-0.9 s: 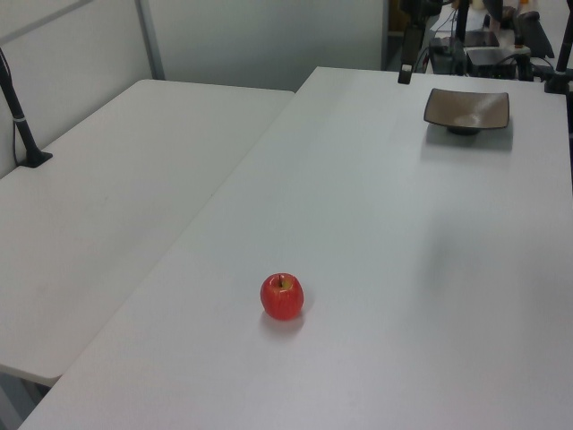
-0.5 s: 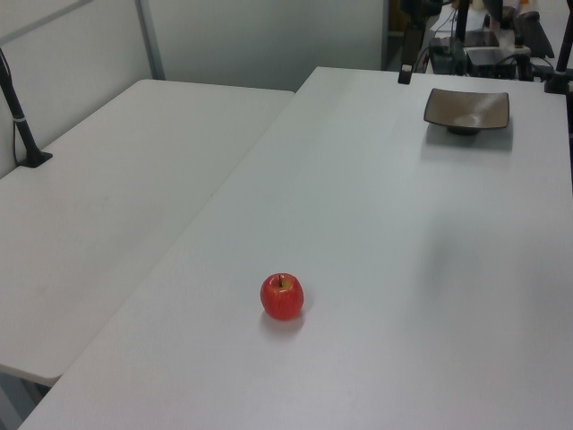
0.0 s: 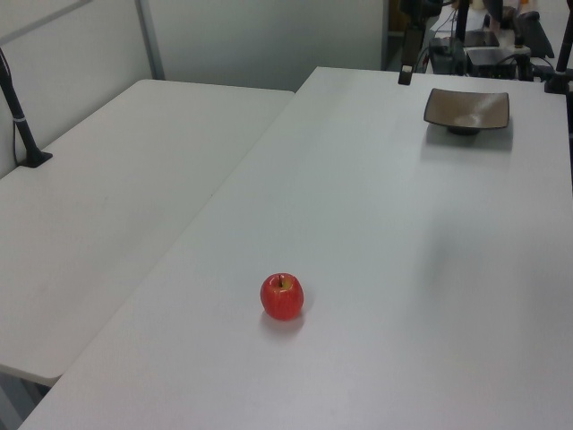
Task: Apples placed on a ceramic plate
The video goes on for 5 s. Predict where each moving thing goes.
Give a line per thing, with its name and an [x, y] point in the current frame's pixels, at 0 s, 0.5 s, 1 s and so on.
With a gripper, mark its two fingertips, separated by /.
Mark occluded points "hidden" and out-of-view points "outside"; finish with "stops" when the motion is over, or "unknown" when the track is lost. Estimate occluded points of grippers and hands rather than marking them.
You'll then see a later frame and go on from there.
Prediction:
red apple: [282, 297] [282, 297] [282, 297] [282, 297] [282, 297] [282, 297] [282, 297] [282, 297] [282, 297] [280, 298] [279, 262]
gripper: [407, 71]/[403, 85] [414, 72]/[411, 86] [409, 76]/[408, 90] [391, 74]/[388, 89] [339, 126]/[332, 143] [298, 192]/[290, 216] [285, 246]/[279, 276] [284, 267]/[282, 301] [285, 280]/[283, 316] [283, 288]/[281, 320] [273, 267]/[270, 294]

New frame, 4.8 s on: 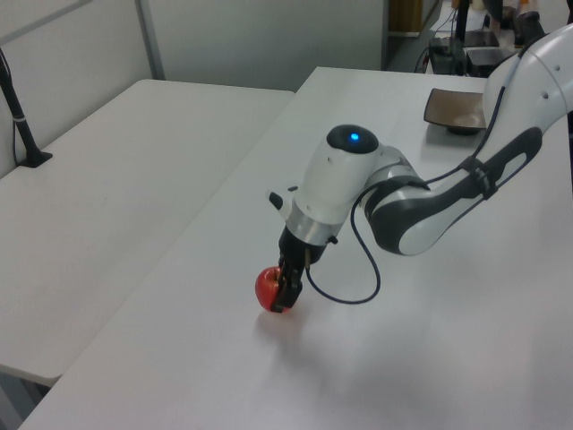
red apple: [277, 289] [285, 204] [352, 103] [395, 75] [419, 38] [441, 46] [457, 68] [460, 89] [461, 104] [464, 109] [465, 109]
gripper: [279, 283]/[276, 311] [283, 202]/[276, 226] [355, 100]/[346, 118] [402, 77]/[399, 92] [419, 37]/[418, 50] [445, 43]/[445, 55] [458, 68]/[459, 79] [461, 91]/[462, 103] [462, 105]/[462, 118] [462, 101]/[463, 119] [456, 81]/[455, 97]

